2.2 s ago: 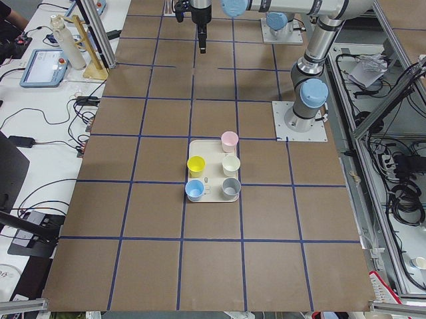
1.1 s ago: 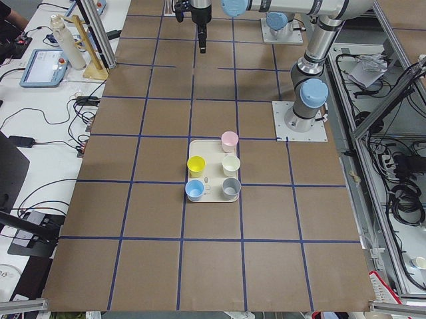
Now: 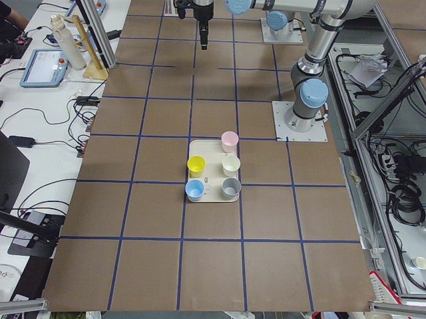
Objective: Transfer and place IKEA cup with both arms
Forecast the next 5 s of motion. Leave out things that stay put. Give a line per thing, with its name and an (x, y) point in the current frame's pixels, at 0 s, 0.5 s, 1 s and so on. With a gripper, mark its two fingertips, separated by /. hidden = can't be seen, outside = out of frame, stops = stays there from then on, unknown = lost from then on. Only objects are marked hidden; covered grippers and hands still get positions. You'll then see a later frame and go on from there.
robot's left gripper: (204, 50)/(203, 35) (203, 46)/(203, 30) (208, 46)/(206, 25) (210, 39)/(206, 17) (208, 32)/(203, 11) (205, 21)/(200, 1) (205, 15)/outside (203, 10)/outside (202, 6)/outside (201, 1)/outside outside

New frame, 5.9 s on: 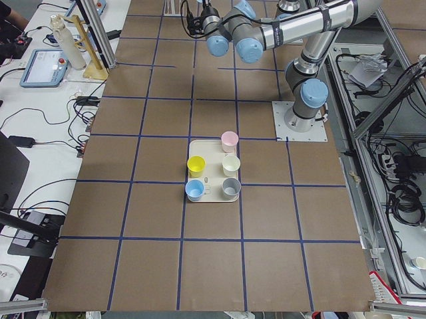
light blue cup: (202, 0) (209, 28) (206, 79) (201, 118) (194, 138) (194, 142) (195, 141) stops
robot's left gripper: outside (210, 35)/(210, 35) (209, 94)/(209, 93) (196, 130)/(196, 130) (192, 149)/(193, 149) (193, 148)/(193, 148) (194, 147)/(194, 147) (195, 147)/(195, 147) (194, 150)/(195, 143) (189, 138)/(190, 125) (181, 84)/(181, 69)

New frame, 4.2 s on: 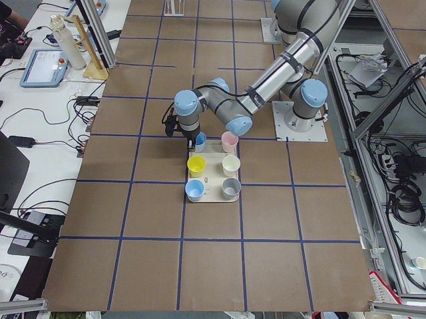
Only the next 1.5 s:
robot's left gripper: (193, 150)/(194, 139) (183, 115)/(184, 103) (183, 66)/(183, 51) (193, 47)/(193, 34)

